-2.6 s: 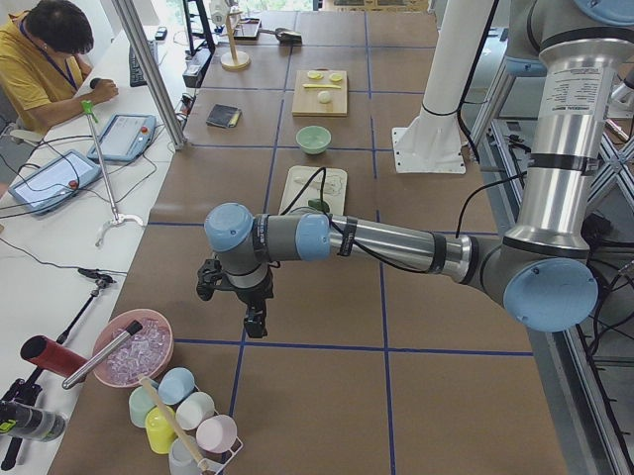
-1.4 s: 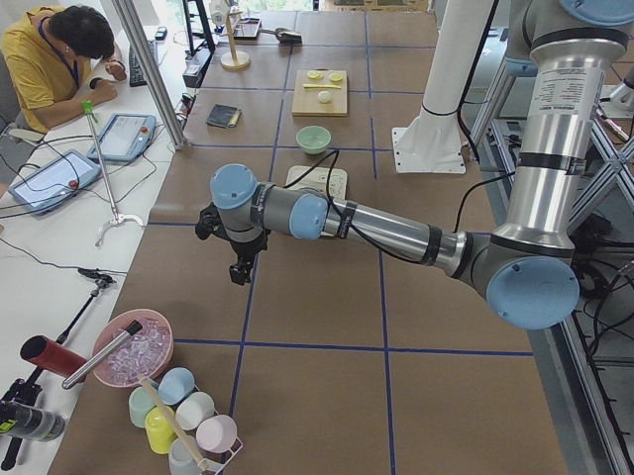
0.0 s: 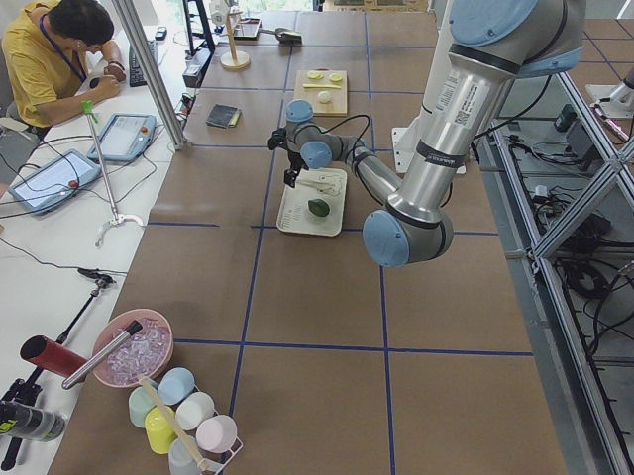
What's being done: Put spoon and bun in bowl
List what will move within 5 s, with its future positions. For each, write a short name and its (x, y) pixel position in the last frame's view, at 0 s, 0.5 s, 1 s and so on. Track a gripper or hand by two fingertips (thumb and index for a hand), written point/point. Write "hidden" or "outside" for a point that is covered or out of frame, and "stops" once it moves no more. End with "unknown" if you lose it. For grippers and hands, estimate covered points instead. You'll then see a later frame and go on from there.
white spoon: (317, 184) (317, 184) (317, 184) (318, 183) (317, 172) (312, 150) (308, 135) (306, 135) (304, 136) hidden hidden
left gripper: (287, 184)/(292, 187) (294, 185)/(298, 189) (299, 185)/(303, 188) (302, 180)/(306, 183) (302, 167)/(306, 169) (299, 144)/(302, 146) (295, 129)/(298, 131) (292, 138)/(295, 141) (286, 150)/(289, 153) (274, 169)/(278, 173) (262, 188)/(267, 192)
right gripper: outside outside outside outside outside outside outside outside (321, 28)/(324, 27) (320, 55)/(322, 52) (319, 81)/(321, 77)
hand on the left: (105, 79)/(116, 78) (104, 78)/(115, 77) (105, 71)/(115, 71) (106, 53)/(116, 56) (106, 44)/(116, 48) (104, 44)/(115, 48) (103, 46)/(115, 50) (104, 51)/(115, 57) (105, 58)/(115, 63) (104, 67)/(115, 69) (103, 76)/(115, 75)

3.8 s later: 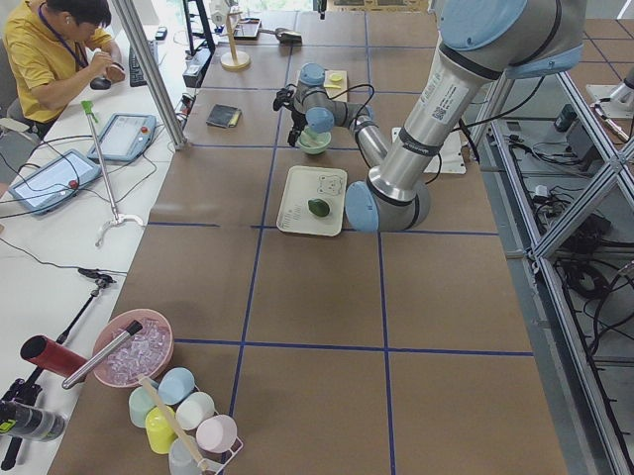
white round bun: hidden hidden hidden (324, 96) (324, 96) (323, 93) (323, 90) (318, 97) (311, 111) (310, 118) (309, 125)
left gripper: (290, 143)/(293, 146) (278, 162)/(282, 166) (266, 181)/(271, 185) (257, 195)/(263, 199) stops
right gripper: (321, 19)/(324, 18) (320, 45)/(323, 43) (319, 72)/(322, 68) (320, 93)/(322, 88) (324, 98)/(326, 93) (323, 96)/(325, 91) (323, 93)/(324, 88) (318, 99)/(319, 94) (310, 113)/(312, 108) (309, 120)/(311, 115) (308, 126)/(310, 121)
hand on the left: (105, 54)/(115, 61) (104, 64)/(115, 67) (104, 73)/(115, 73) (103, 79)/(115, 77) (101, 76)/(112, 74) (90, 58)/(99, 54) (79, 40)/(86, 34) (73, 30)/(77, 23) stops

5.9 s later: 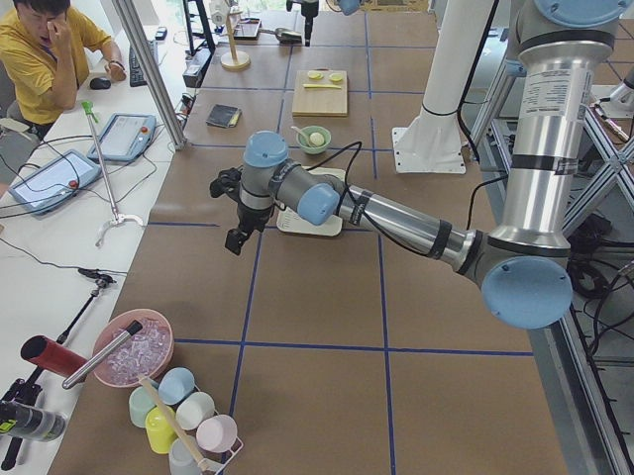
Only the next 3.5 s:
left gripper: (230, 249)/(237, 254) (249, 282)/(256, 285) (269, 314)/(275, 316) (288, 346)/(294, 347) (286, 354)/(292, 355) (283, 362)/(290, 363) (280, 369)/(287, 370) (278, 366)/(285, 366)

